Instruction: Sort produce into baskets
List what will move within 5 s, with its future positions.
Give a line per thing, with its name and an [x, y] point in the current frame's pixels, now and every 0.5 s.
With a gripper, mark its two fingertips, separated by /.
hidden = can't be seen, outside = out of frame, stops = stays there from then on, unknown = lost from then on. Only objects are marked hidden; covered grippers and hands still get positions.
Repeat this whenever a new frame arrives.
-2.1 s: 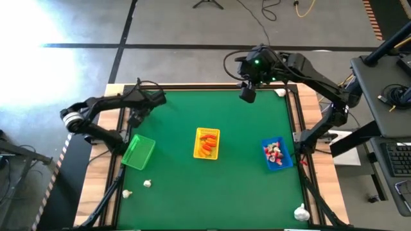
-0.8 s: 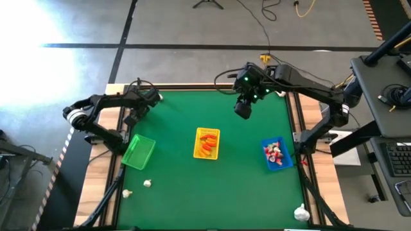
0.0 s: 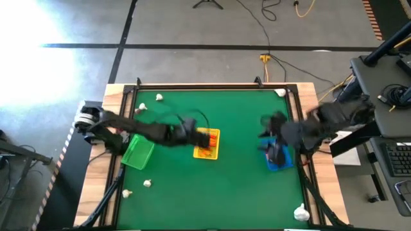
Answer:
red and white toy mushroom: hidden [225, 191] hidden hidden hidden hidden hidden hidden [268, 150] [268, 150] hidden
robot's left gripper: [203, 133]/[203, 133] [226, 191]/[227, 192] [220, 194]/[221, 195] [212, 182]/[214, 191] [192, 189]/[196, 198] [186, 193]/[192, 201] [179, 200]/[182, 208] [168, 189]/[172, 194] [169, 179]/[172, 185] [173, 168]/[178, 173] [169, 126]/[174, 130]
robot's right gripper: [256, 146]/[258, 136] [253, 188]/[254, 177] [246, 201]/[245, 191] [232, 205]/[230, 195] [220, 199]/[219, 189] [219, 197]/[218, 188] [221, 190]/[221, 187] [261, 149]/[262, 148] [269, 159]/[270, 159] [270, 158]/[277, 156] [262, 140]/[270, 135]

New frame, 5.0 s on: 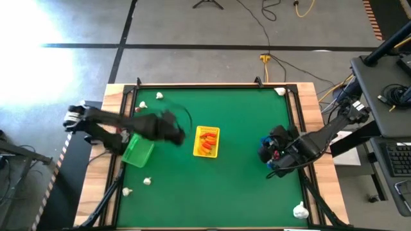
robot's left gripper: [169, 126]/[174, 130] [145, 108]/[150, 105] [145, 113]/[146, 107] [139, 115]/[140, 110] [137, 111]/[138, 106] [141, 113]/[142, 108] [141, 114]/[142, 109] [140, 112]/[142, 107] [136, 111]/[137, 106] [137, 114]/[138, 109] [136, 114]/[138, 109]
robot's right gripper: [262, 140]/[270, 135] [255, 139]/[262, 133] [250, 107]/[258, 102] [231, 103]/[237, 97] [228, 117]/[233, 111] [230, 121]/[234, 115] [235, 125]/[238, 120] stops

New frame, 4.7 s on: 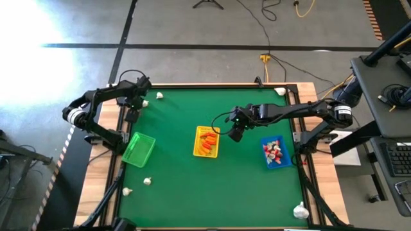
red and white toy mushroom: hidden hidden hidden [186, 121] [196, 154] [209, 189] [214, 201] [210, 203] hidden hidden hidden
robot's left gripper: [136, 114]/[138, 109] [138, 117]/[140, 112] [138, 114]/[139, 112] [161, 112]/[162, 112] [192, 160]/[192, 161] [208, 187]/[208, 187] [214, 199]/[213, 202] [211, 190]/[211, 199] [193, 190]/[193, 200] [184, 200]/[185, 209] [186, 201]/[187, 210]
robot's right gripper: [233, 126]/[236, 122] [233, 126]/[237, 122] [238, 135]/[242, 131] [246, 131]/[250, 128] [246, 146]/[247, 142] [241, 193]/[241, 188] [222, 199]/[223, 190] [220, 204]/[219, 192] [212, 211]/[208, 201] [208, 209]/[206, 202] [231, 189]/[231, 187]

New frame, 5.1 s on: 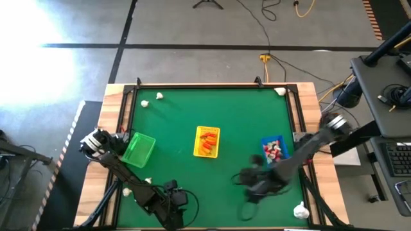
robot's left gripper: [185, 202]/[186, 210] [188, 197]/[189, 205] [188, 197]/[190, 204] [166, 187]/[167, 192] [160, 181]/[161, 190] [148, 173]/[146, 182] [150, 175]/[148, 185] [151, 174]/[149, 183] [148, 170]/[147, 174] [144, 153]/[144, 157] [146, 143]/[148, 146]
robot's right gripper: [241, 180]/[241, 178] [276, 153]/[277, 153] [274, 150]/[276, 150] [269, 149]/[275, 146] [254, 146]/[260, 140] [235, 153]/[240, 146] [221, 170]/[226, 162] [219, 172]/[225, 164] [218, 172]/[223, 164] [207, 170]/[211, 161] [205, 169]/[209, 160]

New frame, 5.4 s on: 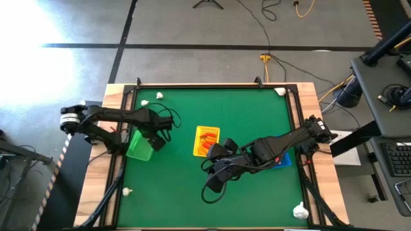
robot's left gripper: [149, 135]/[152, 140] [148, 132]/[152, 136] [134, 177]/[135, 180] [119, 187]/[121, 195] [118, 193]/[120, 202] [120, 182]/[120, 194] [125, 184]/[125, 199] [124, 184]/[124, 188] [138, 148]/[140, 152] [148, 130]/[151, 134] [145, 138]/[149, 142]
robot's right gripper: [205, 170]/[210, 160] [204, 172]/[208, 162] [194, 193]/[197, 182] [203, 227]/[202, 210] outside/[211, 220] outside/[213, 223] outside/[212, 221] [209, 229]/[211, 212] [202, 183]/[205, 170] [199, 171]/[203, 158] [199, 139]/[199, 123]

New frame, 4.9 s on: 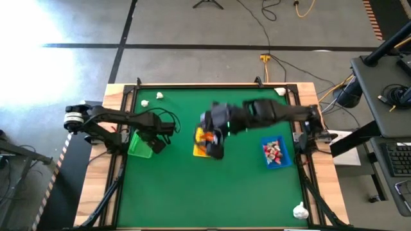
small white garlic bulb: [145, 103] [145, 103] hidden hidden hidden hidden hidden [150, 112] [152, 113] [153, 113] hidden
robot's left gripper: [146, 138]/[150, 142] [147, 136]/[153, 141] [149, 133]/[158, 137] [147, 101]/[156, 101] [141, 105]/[148, 99] [140, 108]/[145, 102] [143, 109]/[151, 106] [146, 112]/[154, 109] [151, 113]/[155, 111] [159, 112]/[162, 112] [155, 131]/[159, 132]
robot's right gripper: [198, 146]/[199, 130] [200, 118]/[200, 102] [204, 109]/[203, 92] [207, 106]/[206, 90] [206, 106]/[205, 89] [204, 103]/[203, 87] [204, 100]/[205, 84] [204, 100]/[205, 85] [203, 100]/[205, 85] [208, 109]/[209, 94] [201, 115]/[203, 100]

